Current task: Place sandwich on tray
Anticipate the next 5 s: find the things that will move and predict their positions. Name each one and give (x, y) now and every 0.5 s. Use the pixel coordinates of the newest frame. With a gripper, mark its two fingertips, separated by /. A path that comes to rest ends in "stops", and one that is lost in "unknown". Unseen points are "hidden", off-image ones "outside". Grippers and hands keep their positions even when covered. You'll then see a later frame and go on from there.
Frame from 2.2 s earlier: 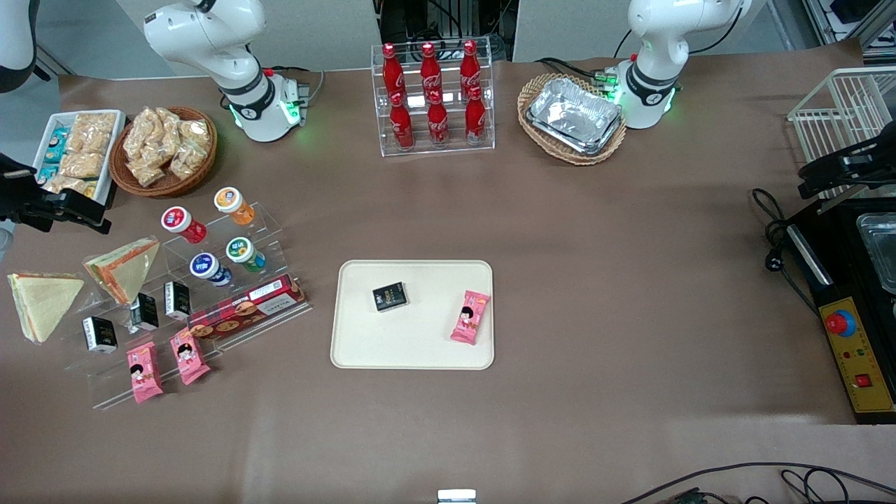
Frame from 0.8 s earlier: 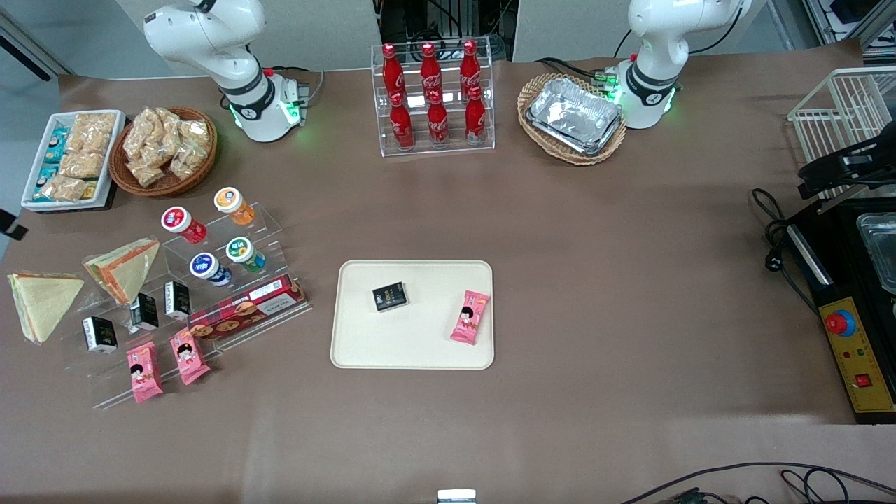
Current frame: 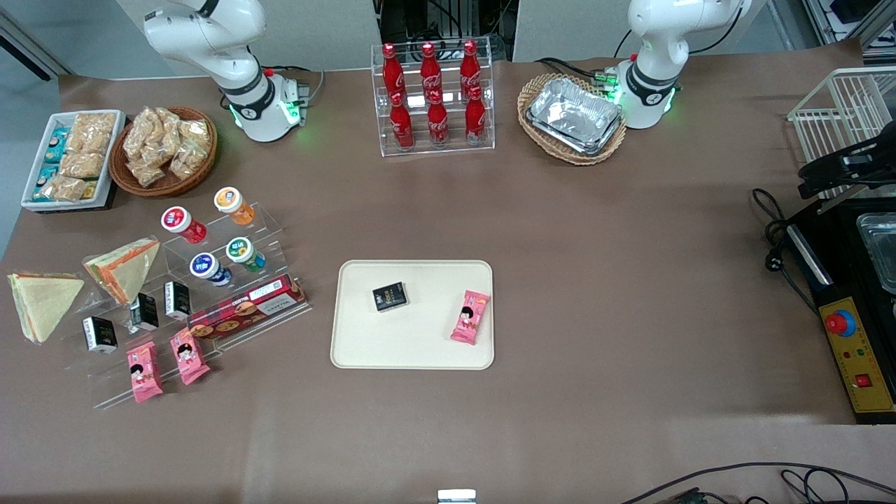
white triangular sandwich: (42, 301) (42, 301) (42, 301) (42, 302) (43, 303) (49, 305) (37, 295) (73, 291) (141, 295) (209, 300) (306, 324)
gripper: outside outside/(7, 265) outside/(27, 274) (16, 279)/(49, 291) (15, 280)/(48, 291) (29, 285)/(47, 290) (21, 278)/(28, 280) outside (56, 264)/(60, 268) (169, 267)/(172, 272) (305, 299)/(306, 304)

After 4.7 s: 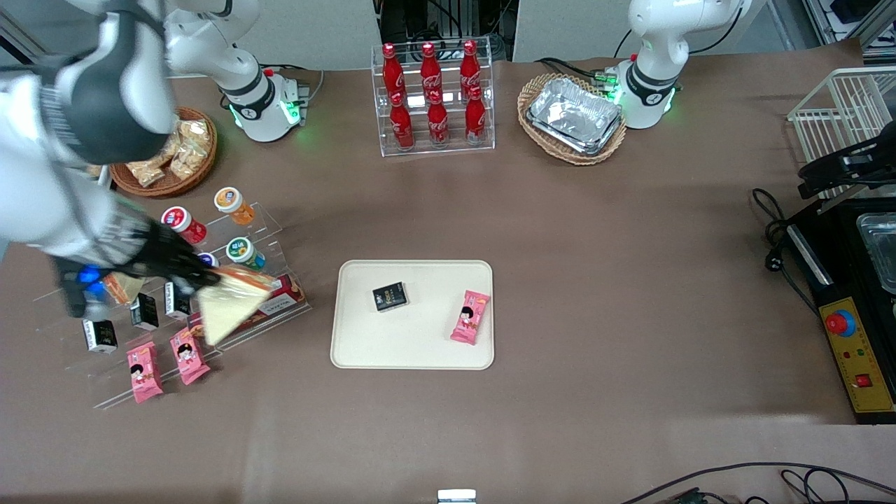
white triangular sandwich: (232, 301) (344, 336) (384, 348) (395, 350) (400, 350) (403, 347) (402, 344) (398, 334) stops
gripper: (216, 275)/(218, 280) (337, 313)/(338, 319) (386, 329)/(386, 334) (405, 328)/(405, 333) (403, 324)/(402, 344) (388, 331)/(386, 362) (368, 316)/(368, 359) (260, 284)/(279, 323) (126, 272)/(169, 290) (55, 265)/(102, 273) (47, 239)/(93, 246)

